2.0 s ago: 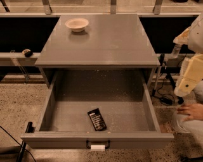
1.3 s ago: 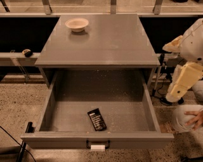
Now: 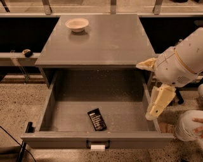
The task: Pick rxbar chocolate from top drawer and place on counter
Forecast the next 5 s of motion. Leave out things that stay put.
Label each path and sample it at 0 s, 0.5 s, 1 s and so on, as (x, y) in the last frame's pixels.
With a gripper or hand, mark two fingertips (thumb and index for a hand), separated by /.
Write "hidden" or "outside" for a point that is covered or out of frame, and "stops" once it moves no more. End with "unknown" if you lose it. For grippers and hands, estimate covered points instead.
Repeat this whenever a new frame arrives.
robot gripper with yellow fingers: (136, 66)/(148, 118) (125, 70)/(138, 121) (114, 74)/(128, 124) (103, 78)/(120, 126) (95, 78)/(113, 127) (93, 87)/(111, 136) (89, 94)/(110, 143) (83, 99)/(109, 145) (76, 106)/(109, 146) (72, 109)/(111, 145) (69, 111)/(111, 140)

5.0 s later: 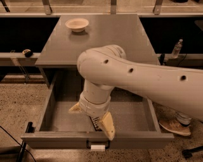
black rxbar chocolate bar: (97, 120) (97, 120) (97, 120) (97, 120) (97, 120) (97, 120) (96, 120) (92, 120) (91, 120) (97, 109) (110, 96)
robot gripper with yellow fingers: (69, 111)/(111, 140) (68, 108)/(113, 126) (66, 110)/(113, 120) (68, 112)/(113, 119) (74, 116)/(113, 120) (77, 121)/(112, 122) (84, 126)/(110, 124) (85, 124)/(102, 123) (86, 123)/(100, 122) (92, 111)/(104, 114) (106, 97)/(118, 102)
human hand: outside outside outside outside outside outside outside (194, 117)/(196, 123) (195, 122)/(196, 127) (196, 120)/(196, 125) (199, 114)/(195, 120)

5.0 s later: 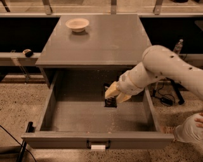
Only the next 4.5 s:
black rxbar chocolate bar: (110, 96) (116, 79) (122, 63) (124, 50) (119, 44) (117, 45) (117, 44) (116, 51) stops
robot gripper with yellow fingers: (106, 97)/(118, 102) (111, 80)/(124, 85) (117, 63)/(130, 69) (119, 49)/(131, 57) (114, 42)/(124, 51) (112, 43)/(121, 52) (112, 42)/(121, 52) (109, 37)/(125, 54) (107, 30)/(131, 55) (106, 26)/(134, 55)
human hand: (199, 114)/(195, 120) (199, 108)/(195, 114) (200, 102)/(195, 107) (200, 98)/(195, 103) outside outside outside outside outside outside

